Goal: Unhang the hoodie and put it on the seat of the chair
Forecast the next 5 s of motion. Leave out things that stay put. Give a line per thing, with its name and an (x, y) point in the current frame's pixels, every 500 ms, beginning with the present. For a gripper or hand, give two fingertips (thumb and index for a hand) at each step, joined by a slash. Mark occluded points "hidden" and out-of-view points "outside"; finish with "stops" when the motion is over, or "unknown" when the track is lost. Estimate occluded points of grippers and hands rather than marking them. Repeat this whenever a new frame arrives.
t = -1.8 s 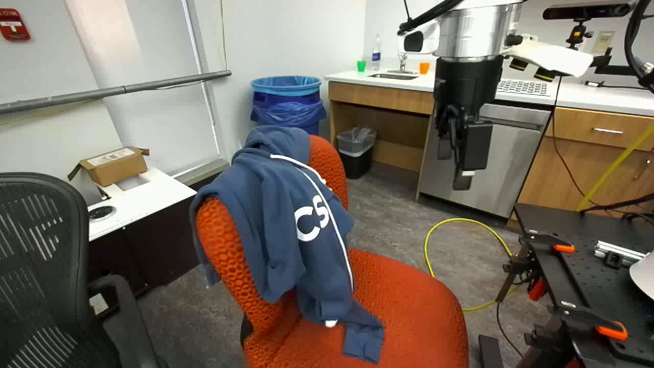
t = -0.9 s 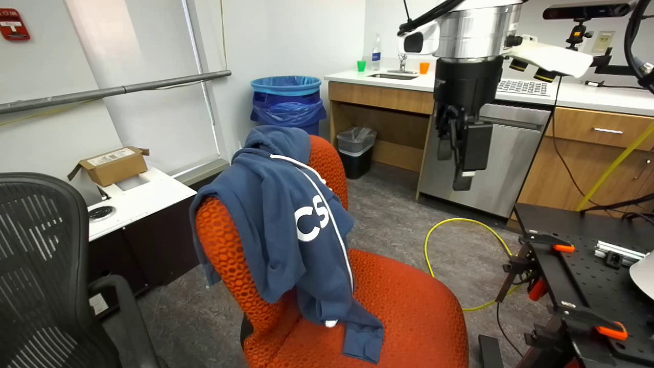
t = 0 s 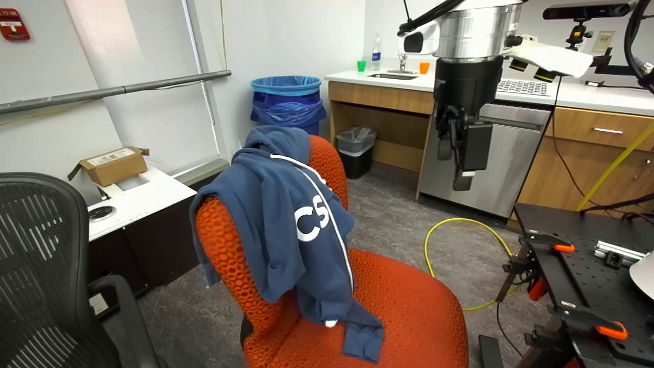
blue hoodie with white lettering: (287, 225) (287, 225) (287, 225) (287, 225) (287, 225) (287, 225) (287, 225) (287, 225) (289, 224) (299, 221) (326, 203)
human hand: outside outside outside (652, 146)/(645, 153) (647, 150)/(639, 157) (641, 158)/(630, 165) (637, 165)/(623, 172) (637, 168)/(621, 175) (637, 166)/(620, 173) (634, 137)/(618, 147) outside
gripper: (444, 159)/(459, 187) (443, 159)/(458, 188) (414, 150)/(424, 178) (368, 140)/(373, 168) (328, 143)/(331, 172) (300, 149)/(301, 178) (283, 159)/(286, 188) (280, 163)/(282, 192) (282, 172)/(282, 188) (300, 178)/(300, 181) (343, 154)/(342, 156)

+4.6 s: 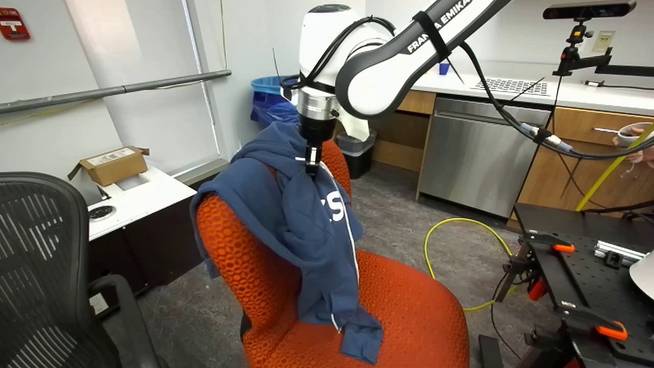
blue hoodie with white lettering: (301, 221) (332, 199) (362, 177) (379, 137) (378, 102) (376, 89) (394, 93) (395, 112) (380, 128) (363, 141) (346, 165)
orange swivel chair: (328, 280) (331, 276) (333, 272) (339, 268) (347, 267) (353, 269) (360, 273) (366, 278) (370, 281) (373, 283) (376, 284)
gripper: (310, 177)/(309, 179) (351, 147)/(350, 149) (382, 97)/(381, 98) (397, 28)/(398, 29) outside outside outside outside outside outside outside

